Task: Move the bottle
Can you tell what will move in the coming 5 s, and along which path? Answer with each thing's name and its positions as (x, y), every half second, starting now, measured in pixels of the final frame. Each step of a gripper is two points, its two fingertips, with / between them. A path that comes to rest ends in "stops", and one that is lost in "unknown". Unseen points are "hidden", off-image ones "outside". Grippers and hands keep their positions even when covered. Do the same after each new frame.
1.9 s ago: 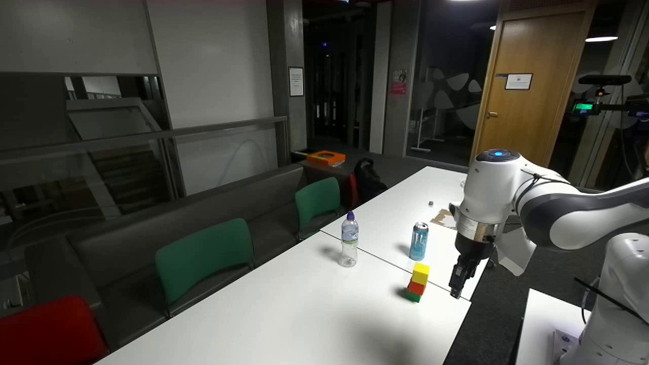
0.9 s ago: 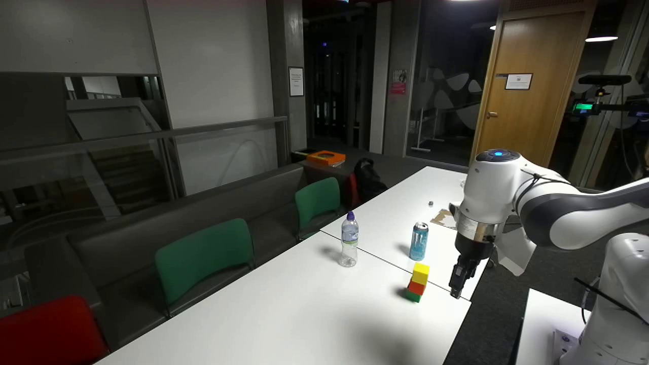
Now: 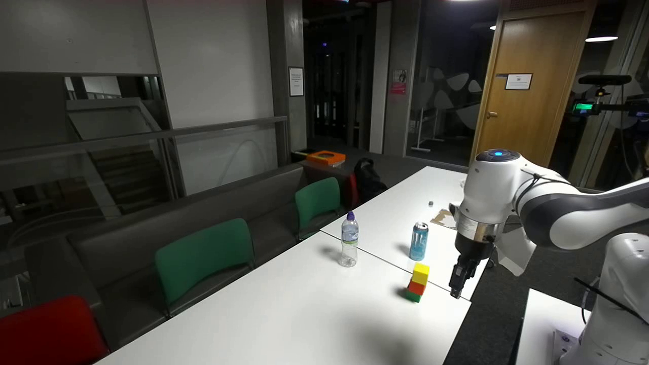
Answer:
gripper: (468, 274)/(454, 294) (465, 274)/(451, 293) (433, 253)/(420, 278) (416, 222)/(404, 245) (406, 204)/(400, 225) (403, 206)/(397, 227) (386, 199)/(382, 221) (377, 189)/(373, 209) (370, 196)/(367, 212) (365, 202)/(361, 216) (363, 201)/(357, 216)

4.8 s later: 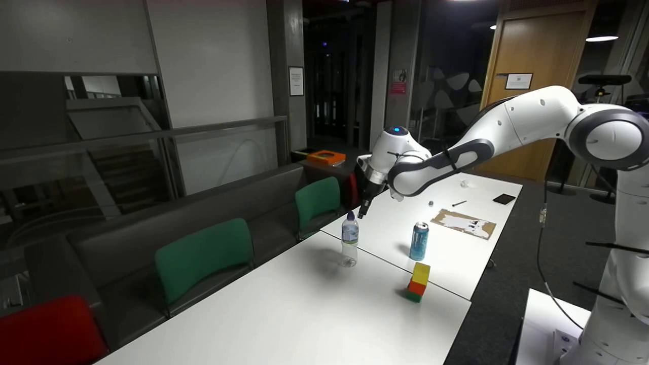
clear plastic bottle: (349, 241) (349, 241) (349, 241) (349, 241) (349, 241) (349, 239) (349, 238) (349, 237) (351, 239) (372, 266) (383, 283)
gripper: (363, 202)/(359, 217) (365, 199)/(358, 213) (361, 201)/(352, 213) (356, 204)/(346, 216) (356, 206)/(347, 217) (353, 210)/(348, 217) (352, 211)/(348, 216) (348, 206)/(344, 210) (349, 205)/(346, 209) (370, 230)/(367, 235) (383, 246)/(382, 252)

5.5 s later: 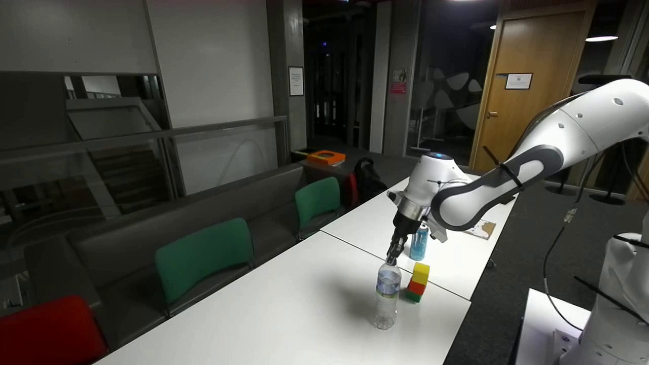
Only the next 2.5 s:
gripper: (389, 256)/(388, 262) (392, 257)/(391, 263) (394, 255)/(393, 262) (396, 252)/(394, 263) (397, 240)/(393, 257) (412, 216)/(401, 228)

